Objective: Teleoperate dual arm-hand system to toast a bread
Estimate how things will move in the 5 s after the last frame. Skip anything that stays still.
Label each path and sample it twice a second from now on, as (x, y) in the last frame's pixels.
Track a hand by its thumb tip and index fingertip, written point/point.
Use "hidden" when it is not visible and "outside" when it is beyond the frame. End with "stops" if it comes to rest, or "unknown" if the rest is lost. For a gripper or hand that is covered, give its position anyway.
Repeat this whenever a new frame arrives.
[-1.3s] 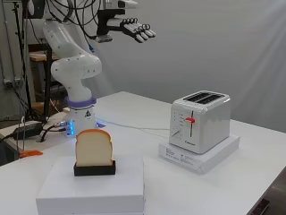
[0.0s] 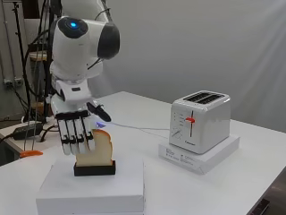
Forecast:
slice of bread: (94, 150) (94, 149) (105, 106) (176, 83) (203, 77) (206, 76) (209, 79) (209, 85) (209, 82) (209, 82) (209, 87)
five-fingered robot hand: (109, 120)/(92, 149) (97, 132)/(92, 149) (97, 88)/(99, 90) (169, 71)/(179, 74) (196, 68)/(211, 70) (200, 68)/(214, 70) (204, 72)/(217, 74) (204, 78)/(217, 80) (203, 75)/(218, 79) (203, 75)/(219, 80) (203, 80)/(221, 84)

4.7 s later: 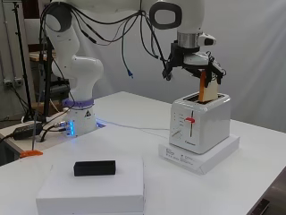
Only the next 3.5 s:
slice of bread: (209, 86) (209, 87) (208, 99) (208, 99) (208, 100) (208, 103) (207, 107) (207, 110)
red toaster lever: (190, 120) (190, 120) (190, 120) (190, 120) hidden (190, 127) hidden (187, 133)
five-fingered robot hand: (202, 77)/(219, 83) (204, 81)/(223, 86) (201, 60)/(217, 59) (195, 105)/(209, 111) (188, 120)/(196, 130) (187, 127)/(195, 143) (186, 132)/(192, 146) (191, 94)/(203, 103)

